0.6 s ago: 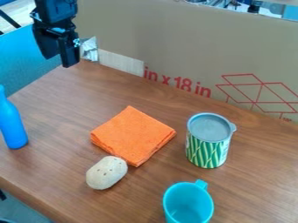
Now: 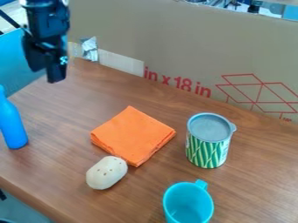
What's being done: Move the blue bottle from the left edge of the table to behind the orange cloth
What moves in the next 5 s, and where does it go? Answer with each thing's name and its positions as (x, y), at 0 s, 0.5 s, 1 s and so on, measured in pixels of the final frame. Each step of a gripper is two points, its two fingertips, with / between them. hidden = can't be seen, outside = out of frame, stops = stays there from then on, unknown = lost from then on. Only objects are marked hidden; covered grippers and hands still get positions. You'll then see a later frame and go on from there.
blue bottle: (10, 121) (10, 121) (10, 121) (10, 121) (10, 121) (9, 120) (17, 103) (49, 78) (66, 73) (74, 74) (83, 75)
black robot gripper: (37, 70)/(56, 81) (19, 71)/(37, 83) (0, 72)/(17, 85) (0, 79)/(9, 92) (0, 88)/(8, 101) (0, 94)/(4, 100) (5, 79)/(11, 83) (39, 56)/(46, 60) (57, 54)/(67, 58) (66, 56)/(80, 62) (76, 59)/(93, 66)

